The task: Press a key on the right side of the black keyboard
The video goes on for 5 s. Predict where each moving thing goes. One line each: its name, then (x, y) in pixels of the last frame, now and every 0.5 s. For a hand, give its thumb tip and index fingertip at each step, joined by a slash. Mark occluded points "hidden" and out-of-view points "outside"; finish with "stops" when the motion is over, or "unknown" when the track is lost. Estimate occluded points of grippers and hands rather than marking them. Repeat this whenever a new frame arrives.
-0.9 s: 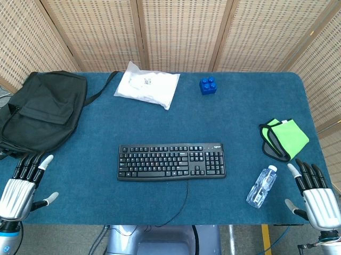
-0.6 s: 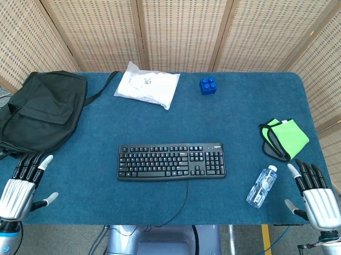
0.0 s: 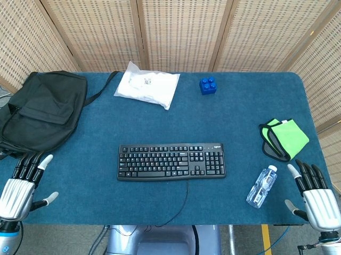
left hand: (57, 193)/(52, 156) (54, 191)/(47, 153) (53, 189)/(44, 151) (54, 185)/(45, 147) (56, 185)/(49, 147) (56, 185)/(50, 148) stops
right hand: (286, 201)/(289, 165) (273, 194)/(273, 158) (263, 187)/(257, 151) (254, 181)/(241, 149) (239, 183)/(227, 158) (228, 180)/(216, 158) (225, 175)/(215, 154) (224, 173)/(215, 153) (224, 173)/(215, 153) (223, 173)/(214, 153) (222, 173)/(212, 154)

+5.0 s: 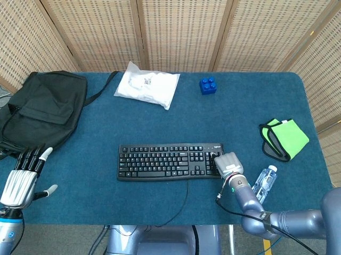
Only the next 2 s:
right hand: (222, 173)/(212, 154) (221, 173)/(212, 154) (221, 168)/(213, 148) (238, 168)/(228, 137) (268, 179)/(266, 143)

